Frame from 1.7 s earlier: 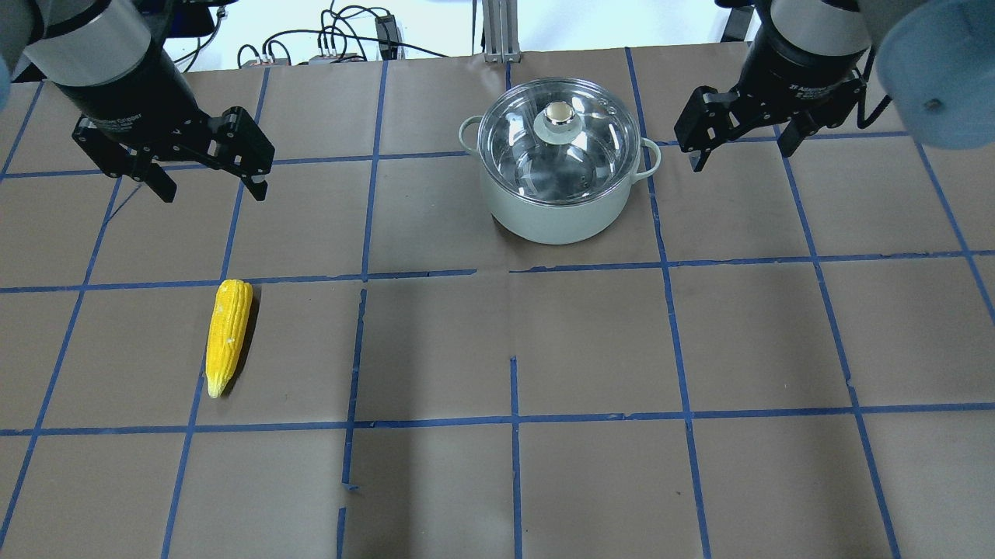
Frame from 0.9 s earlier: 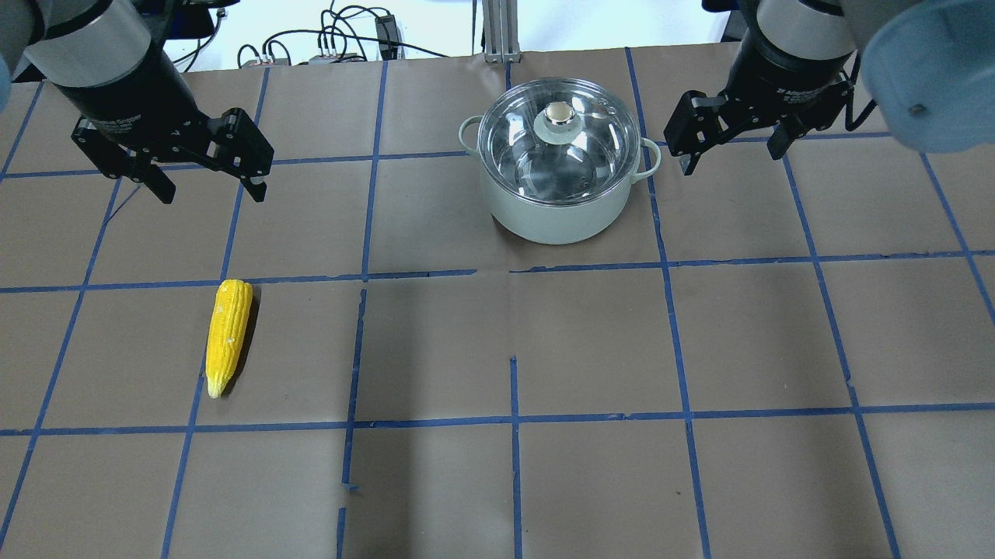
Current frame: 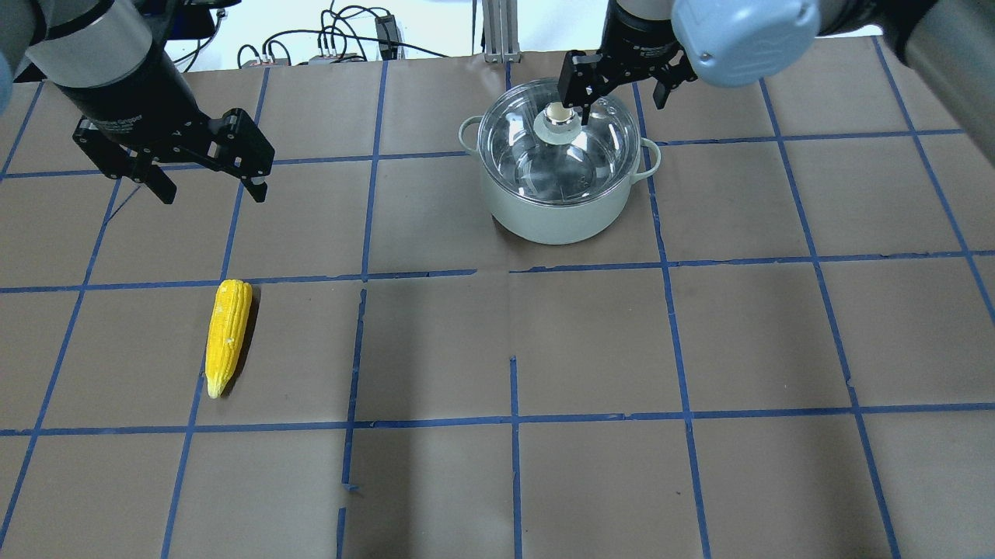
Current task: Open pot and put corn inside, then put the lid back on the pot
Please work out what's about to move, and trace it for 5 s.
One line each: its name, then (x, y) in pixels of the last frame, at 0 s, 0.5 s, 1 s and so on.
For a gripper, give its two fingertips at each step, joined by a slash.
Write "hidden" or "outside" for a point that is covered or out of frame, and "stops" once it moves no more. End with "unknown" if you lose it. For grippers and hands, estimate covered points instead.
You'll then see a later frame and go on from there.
glass pot lid with knob: (560, 140) (560, 140) (560, 140) (560, 140) (560, 140) (560, 140) (566, 128) (624, 102) (670, 139) (704, 186) (702, 187)
robot's left gripper: (176, 196)/(260, 194) (177, 195)/(261, 193) (177, 198)/(261, 196) (177, 199)/(260, 197) (175, 201)/(258, 199) (174, 200)/(257, 198) (173, 200)/(256, 198) (169, 203)/(251, 203) (145, 243)/(213, 245) (176, 281)/(230, 286) (203, 294)/(252, 300)
robot's right gripper: (586, 122)/(655, 109) (547, 99)/(609, 88) (533, 101)/(592, 89) (532, 115)/(589, 104) (531, 130)/(585, 118) (541, 128)/(574, 121) (548, 120)/(579, 114) (604, 84)/(638, 76) (669, 116)/(712, 105) (681, 168)/(726, 157) (678, 172)/(721, 162)

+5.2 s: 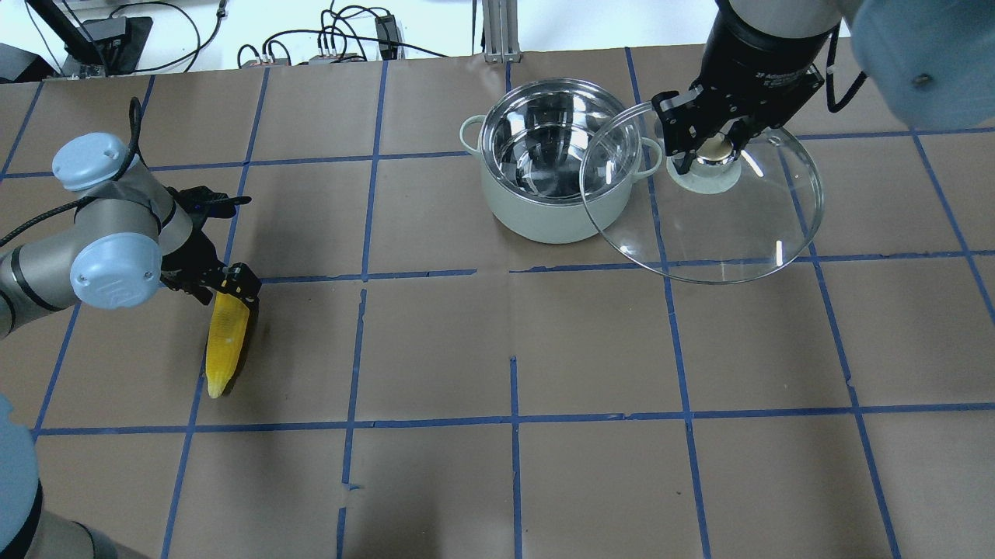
yellow corn cob: (229, 335) (229, 332) (269, 286) (326, 223) (432, 139) (514, 134) (527, 136) (562, 150) (572, 154) stops
glass pot lid with knob: (701, 188) (702, 170) (700, 155) (696, 147) (692, 149) (690, 151) (689, 151) (689, 151) (671, 133) (634, 124) (595, 98)
robot's left gripper: (208, 298)/(254, 302) (221, 303)/(248, 305) (252, 267)/(269, 267) (317, 191)/(333, 190) (426, 103)/(442, 101) (504, 102)/(520, 101) (517, 102)/(538, 101) (490, 92)/(546, 89) (392, 76)/(453, 77) (269, 109)/(339, 115) (199, 157)/(281, 162)
robot's right gripper: (678, 168)/(723, 158) (678, 152)/(721, 141) (675, 136)/(717, 125) (671, 126)/(712, 115) (669, 129)/(709, 118) (667, 130)/(707, 120) (665, 131)/(705, 121) (665, 131)/(705, 121) (656, 116)/(696, 106) (616, 104)/(653, 98) (579, 79)/(613, 74)

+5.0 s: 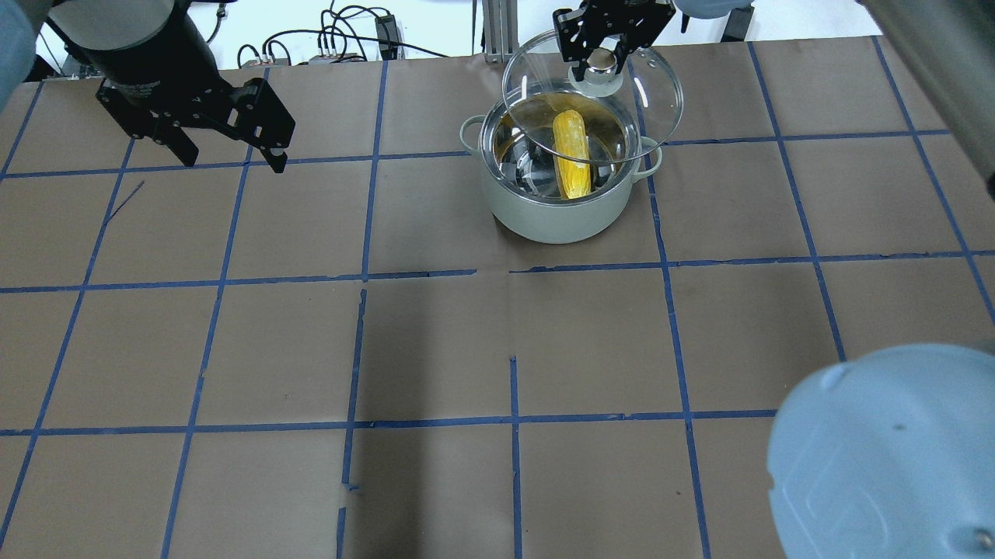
glass pot lid with knob: (592, 96) (567, 100) (555, 115) (554, 126) (557, 132) (559, 135) (561, 138) stops
robot's left gripper: (197, 158)/(279, 163) (188, 150)/(273, 149) (203, 142)/(284, 140) stops
robot's right gripper: (577, 78)/(611, 73) (550, 82)/(582, 77) (538, 98)/(569, 92) (537, 111)/(568, 105) (539, 117)/(569, 111) (543, 120)/(573, 114) (545, 125)/(576, 119) (546, 130)/(577, 124) (545, 121)/(582, 113) (532, 98)/(590, 85) (527, 123)/(584, 111)

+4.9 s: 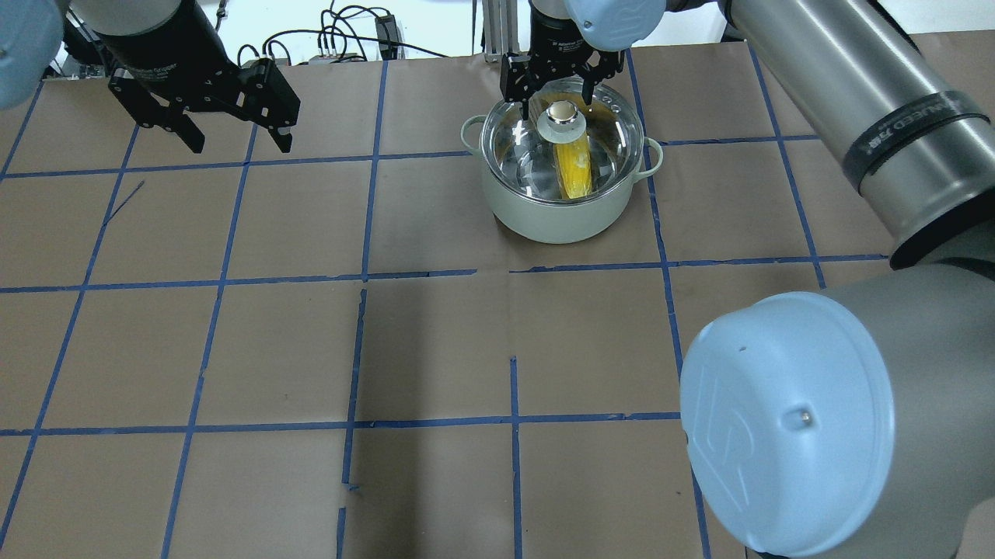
robot's right gripper: (527, 118)/(584, 105) (528, 135)/(586, 122) (523, 134)/(581, 122) (519, 130)/(577, 117) (519, 121)/(576, 108) (513, 130)/(570, 117) (517, 123)/(575, 109) (559, 69)/(621, 57) (618, 78)/(689, 68) (655, 109)/(730, 99) (664, 142)/(741, 128)

